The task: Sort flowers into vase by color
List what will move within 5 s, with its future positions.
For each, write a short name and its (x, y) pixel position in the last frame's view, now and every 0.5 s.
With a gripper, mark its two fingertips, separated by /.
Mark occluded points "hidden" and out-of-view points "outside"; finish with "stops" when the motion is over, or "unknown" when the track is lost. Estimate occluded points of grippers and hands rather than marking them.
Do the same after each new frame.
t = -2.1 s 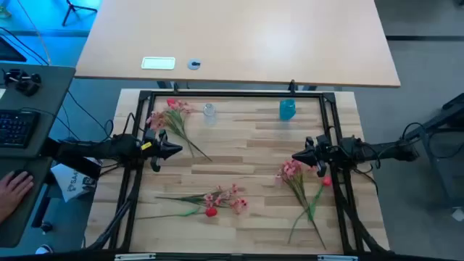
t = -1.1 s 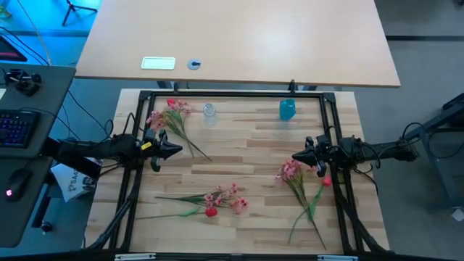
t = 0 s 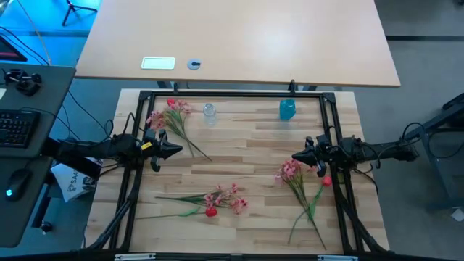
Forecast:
pink flower bunch: (299, 188) (299, 188) (299, 188) (299, 188) (299, 188) (299, 188) (297, 187) (287, 174) (258, 136) (225, 103) (213, 69)
robot's right gripper: (292, 157)/(292, 157) (292, 157)/(292, 157) (303, 136)/(303, 136) (290, 164)/(290, 163) (304, 202)/(310, 196) (300, 200)/(309, 194) (298, 200)/(306, 195) (292, 188)/(293, 188) (258, 160)/(258, 160) (212, 112)/(212, 112) (204, 79)/(204, 79)

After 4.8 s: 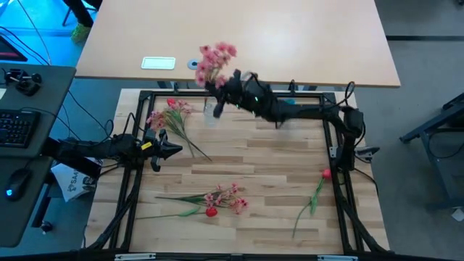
pink flower bunch: (214, 73) (212, 63) (210, 67) (208, 70) (208, 73) (209, 74) (203, 84) (201, 88) (198, 93) (195, 93) (193, 93)
robot's right gripper: (205, 85)/(205, 85) (206, 76)/(206, 76) (205, 80)/(205, 80) (206, 83)/(206, 83) (205, 85)/(205, 85) (205, 87)/(206, 86) (200, 97)/(205, 90) (201, 102)/(209, 91) (208, 101)/(215, 89) (229, 97)/(235, 84) (246, 112)/(248, 101)

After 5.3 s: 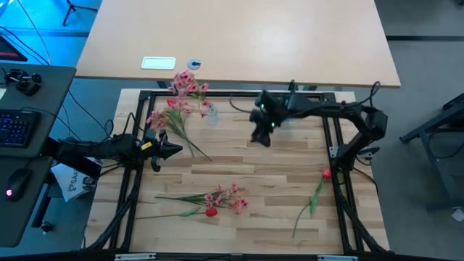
pink flower bunch: (176, 128) (176, 128) (176, 128) (176, 127) (176, 126) (175, 128) (170, 131) (170, 138) (202, 149) (223, 156) (196, 138)
robot's right gripper: (251, 143)/(251, 139) (240, 168)/(240, 162) (212, 167)/(215, 156) (191, 158)/(196, 147) (186, 150)/(190, 142) (191, 154)/(194, 146) (194, 149)/(195, 148) (207, 143)/(207, 143) (233, 149)/(233, 149) (267, 174)/(267, 174) (245, 160)/(245, 160)

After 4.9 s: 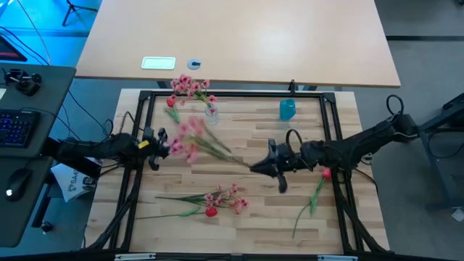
pink flower bunch: (202, 144) (170, 117) (153, 109) (138, 104) (136, 107) (138, 104) (145, 105) (152, 109) (136, 104) (134, 96) (136, 95)
robot's left gripper: (180, 146)/(180, 146) (172, 136)/(171, 137) (182, 131)/(179, 140) (187, 123)/(185, 133) (184, 125)/(183, 133) (183, 128)/(183, 128) (175, 121)/(175, 121) (183, 129)/(183, 129) (175, 125)/(175, 125) (175, 118)/(175, 118) (177, 115)/(177, 115)
robot's right gripper: (250, 168)/(250, 168) (218, 148)/(218, 148) (192, 136)/(192, 136) (192, 136)/(192, 136) (192, 137)/(192, 137) (192, 140)/(192, 136) (214, 130)/(216, 116) (229, 134)/(230, 126) (228, 123)/(228, 123) (210, 114)/(210, 114) (198, 105)/(198, 105)

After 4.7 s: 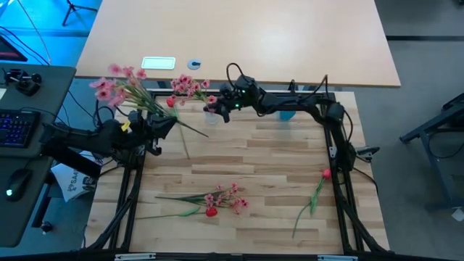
pink flower bunch: (195, 94) (199, 82) (201, 76) stops
pink flower bunch: (136, 95) (136, 95) (136, 96) (133, 96) (131, 94) (149, 97) (161, 89) (172, 81) (177, 77) (181, 76) (185, 76)
robot's left gripper: (177, 118)/(177, 118) (177, 115)/(177, 115) (178, 116)/(178, 116) (179, 117)/(179, 117) (172, 115)/(172, 115) (184, 118)/(184, 118) (194, 105)/(194, 105) (196, 98)/(196, 98) (198, 95)/(198, 95) (199, 94)/(199, 94) (202, 96)/(202, 96)
robot's right gripper: (204, 110)/(204, 110) (199, 98)/(199, 98) (200, 82)/(200, 82) (196, 91)/(196, 91) (200, 95)/(200, 95) (217, 103)/(217, 103) (238, 119)/(238, 119) (256, 125)/(256, 125) (261, 127)/(261, 127) stops

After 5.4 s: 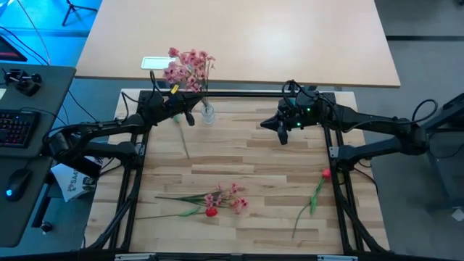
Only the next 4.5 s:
pink flower bunch: (201, 75) (200, 75) (202, 75) (204, 75) (207, 75) (207, 75) (209, 77) stops
pink flower bunch: (186, 77) (184, 86) (191, 77) (195, 74) (199, 72) (200, 73) (203, 74) (206, 75) (204, 74) (202, 74)
robot's left gripper: (202, 96)/(202, 96) (201, 93)/(205, 98) (202, 84)/(206, 90) (207, 86)/(211, 92) (205, 76)/(209, 82) (203, 83)/(207, 89) (205, 82)/(208, 87) (206, 84)/(210, 90) (202, 87)/(206, 92) (198, 92)/(202, 97)
robot's right gripper: (261, 125)/(261, 125) (261, 123)/(261, 123) (261, 123)/(261, 123) (261, 122)/(261, 122) (249, 109)/(249, 109) (240, 111)/(240, 111) stops

